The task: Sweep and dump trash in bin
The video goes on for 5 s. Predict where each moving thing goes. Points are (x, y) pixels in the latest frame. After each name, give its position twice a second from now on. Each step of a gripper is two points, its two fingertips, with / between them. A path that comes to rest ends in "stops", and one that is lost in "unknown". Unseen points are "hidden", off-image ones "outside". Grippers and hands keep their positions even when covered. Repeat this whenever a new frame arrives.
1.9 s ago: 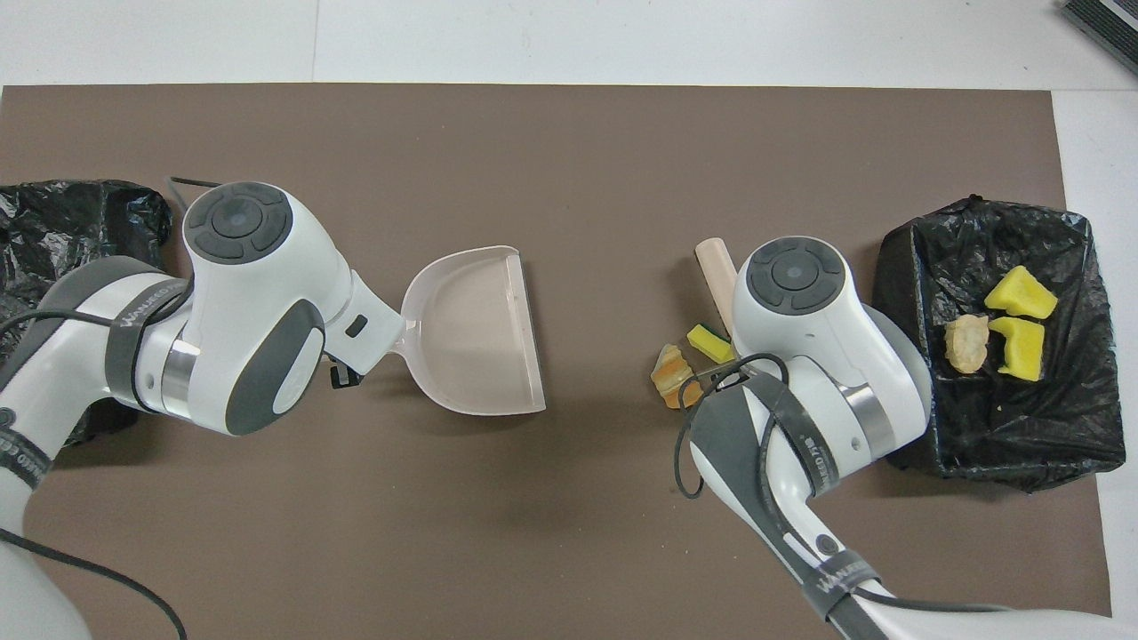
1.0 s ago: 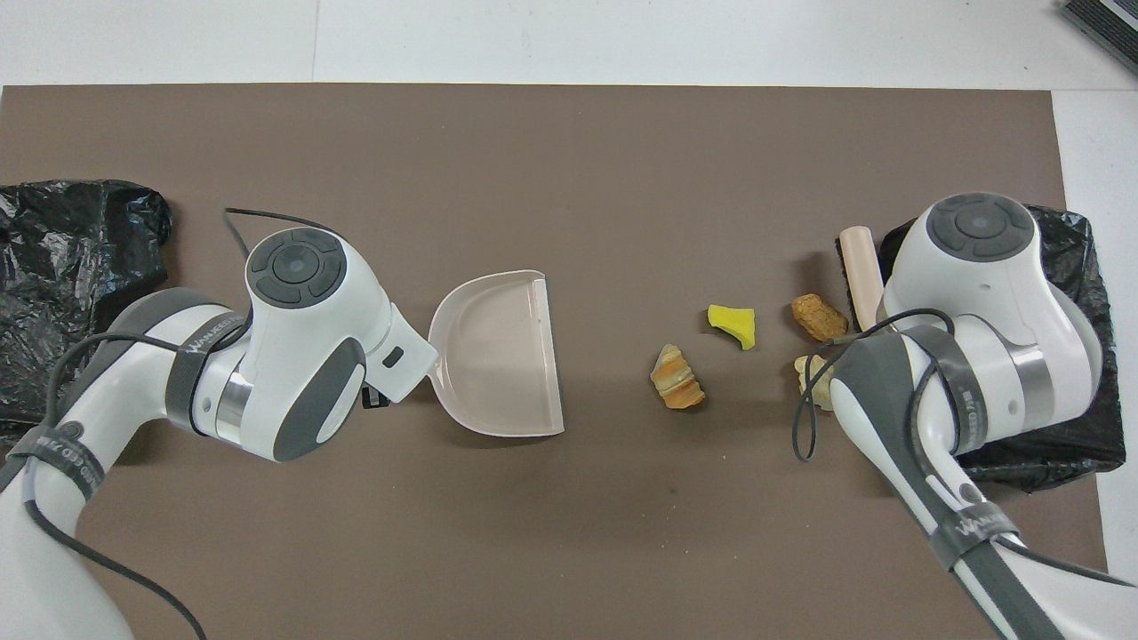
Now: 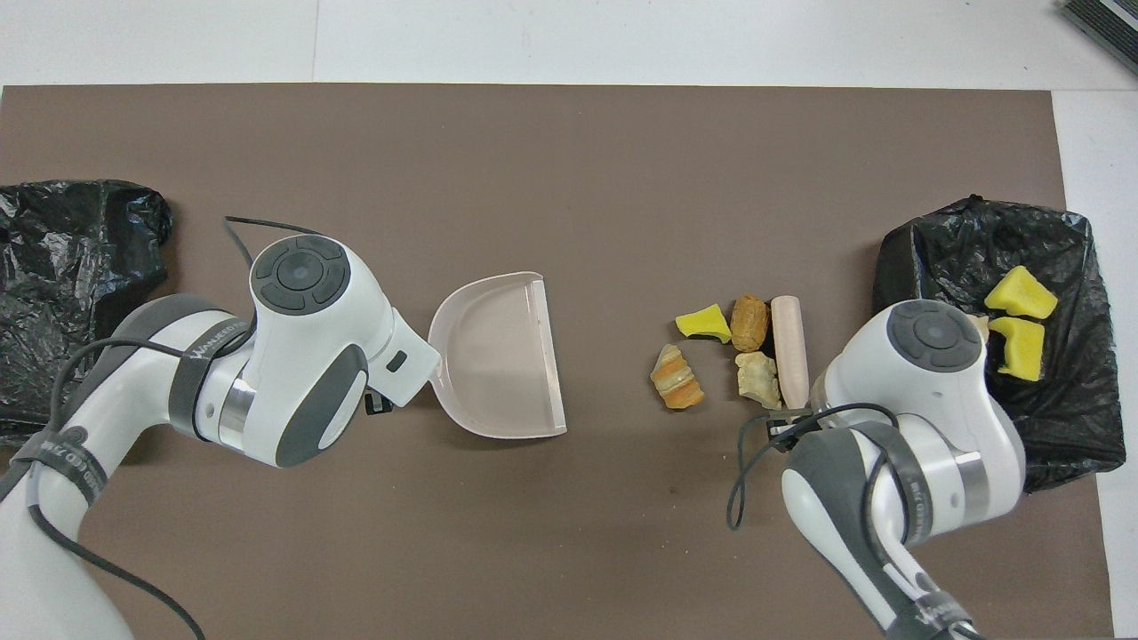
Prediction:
beige dustpan: (473, 359) (473, 359) (472, 359) (467, 358) (444, 355) (399, 340) (326, 318) (203, 301) (73, 285) (9, 281) hidden
beige hand brush: (798, 405) (699, 412) (576, 415) (550, 409) (607, 407) (596, 444) (535, 505) (516, 531) stops
yellow and green sponge piece: (702, 324) (627, 321) (522, 313) (474, 307) (461, 302) (419, 286) (348, 262) (220, 244) (71, 229) hidden hidden
brown nugget: (749, 324) (665, 325) (563, 315) (516, 303) (502, 302) (460, 289) (390, 264) (265, 241) (119, 219) hidden hidden
orange striped croissant piece: (676, 377) (627, 373) (520, 362) (462, 356) (443, 350) (399, 335) (325, 313) (201, 298) (61, 285) hidden hidden
pale croissant piece: (759, 379) (664, 382) (549, 380) (487, 377) (466, 374) (422, 360) (352, 340) (232, 325) (101, 311) hidden hidden
robot's left gripper: (388, 379)/(386, 358) (387, 379)/(385, 358) (386, 380)/(384, 358) (386, 380)/(384, 358) (366, 368)/(366, 346) (317, 345)/(318, 323) (233, 328)/(235, 304) (85, 325)/(84, 300) outside outside outside
robot's right gripper: (814, 446)/(795, 447) (717, 455)/(699, 455) (578, 464)/(560, 463) (538, 465)/(519, 462) (638, 455)/(618, 453) (621, 493)/(600, 494) (540, 571)/(520, 571) (531, 586)/(512, 587) (549, 586)/(490, 586) (600, 529)/(521, 528) (705, 431)/(620, 442)

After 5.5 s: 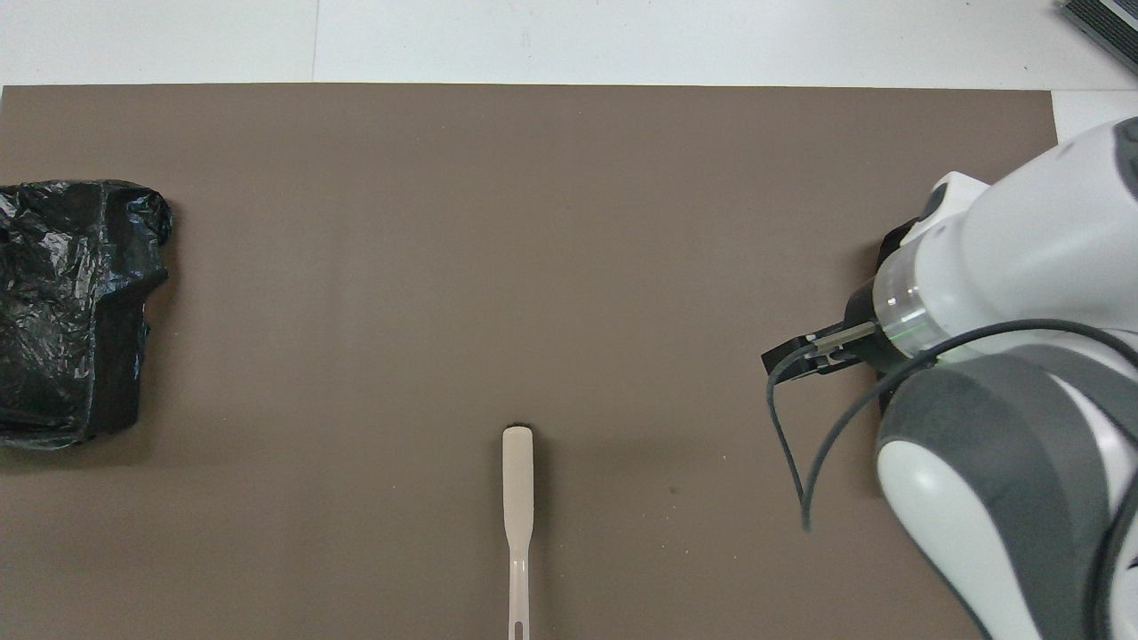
beige dustpan: hidden hidden hidden hidden (45, 251) (132, 236) (280, 246) (392, 249) (451, 249) (496, 251) (522, 259)
robot's left gripper: outside outside outside outside outside (11, 278)/outside (195, 317)/(178, 298) (348, 333)/(324, 322) (437, 324)/(413, 320) (501, 314)/(478, 314) (530, 321)/(507, 321)
robot's right gripper: (859, 345)/(774, 370) (997, 310)/(905, 334) (1088, 291)/(992, 318) (1114, 300)/(1011, 320) (1119, 300)/(1015, 319) (1132, 305)/(1025, 314) (1136, 322)/(1027, 324) (1112, 338)/(1008, 333) stops

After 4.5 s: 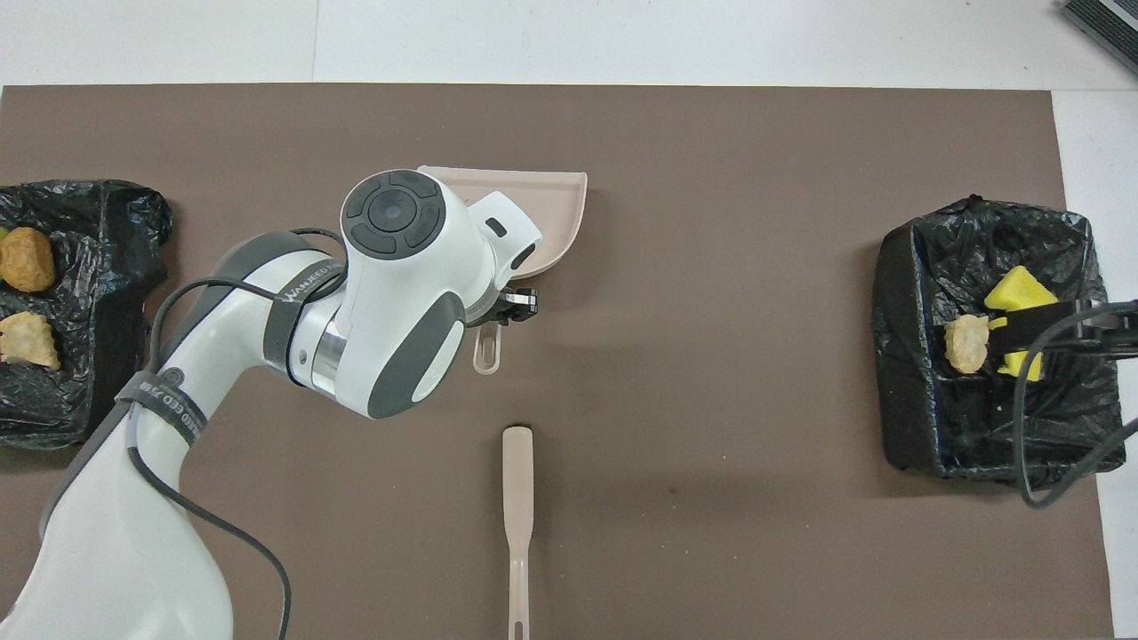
beige dustpan: (500, 251) (524, 259) (521, 260) (518, 263) stops
robot's left gripper: (502, 313)/(479, 313) (531, 321)/(508, 321) (529, 320)/(507, 320) (525, 321)/(503, 321) (525, 321)/(503, 322) (525, 321)/(503, 322) (530, 320)/(499, 320) (513, 291)/(453, 290) (387, 241)/(311, 237) (251, 284)/(159, 274) (173, 368)/(66, 358)

